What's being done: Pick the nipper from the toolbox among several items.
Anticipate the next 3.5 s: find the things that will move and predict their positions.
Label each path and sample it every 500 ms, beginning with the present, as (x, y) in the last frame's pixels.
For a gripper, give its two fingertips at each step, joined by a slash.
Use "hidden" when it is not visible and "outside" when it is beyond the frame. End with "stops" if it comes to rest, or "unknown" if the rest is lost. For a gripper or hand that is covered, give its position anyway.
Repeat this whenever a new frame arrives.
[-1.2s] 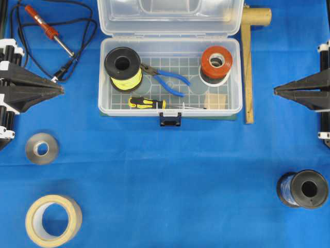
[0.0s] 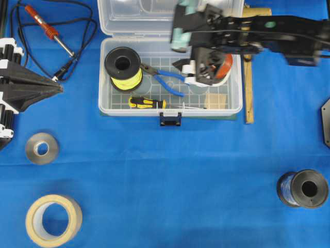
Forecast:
blue-handled nipper: (166, 79) (166, 77) (165, 75) (166, 81) (168, 119) (171, 158) (172, 165) (174, 164)
right gripper: (175, 50)/(173, 64) (174, 55)/(172, 66) (172, 60)/(171, 67) (172, 71)/(171, 76) (176, 109)/(176, 115) (180, 147)/(180, 153) (181, 154)/(182, 160) (186, 151)/(187, 163)

